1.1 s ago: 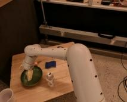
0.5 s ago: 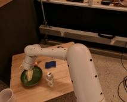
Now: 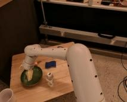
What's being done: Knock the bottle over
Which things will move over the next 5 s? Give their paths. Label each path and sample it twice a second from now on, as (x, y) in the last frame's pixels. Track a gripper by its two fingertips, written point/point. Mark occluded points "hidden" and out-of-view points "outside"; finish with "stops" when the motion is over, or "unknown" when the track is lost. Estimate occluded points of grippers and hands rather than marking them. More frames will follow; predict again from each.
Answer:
robot's right gripper: (27, 81)/(18, 72) (27, 81)/(18, 72) (27, 81)/(18, 72) (26, 80)/(17, 70) (20, 75)/(12, 65) (27, 73)/(25, 68) (32, 75)/(30, 71) (35, 79)/(34, 75) (41, 83)/(40, 79) (46, 83)/(46, 78) (50, 79)/(50, 75)

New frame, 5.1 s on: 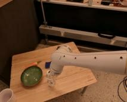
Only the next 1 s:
small clear plastic bottle: (50, 79) (49, 76) (47, 74)
robot's right gripper: (50, 79)/(50, 75) (50, 75)/(50, 71) (43, 74)/(43, 70)

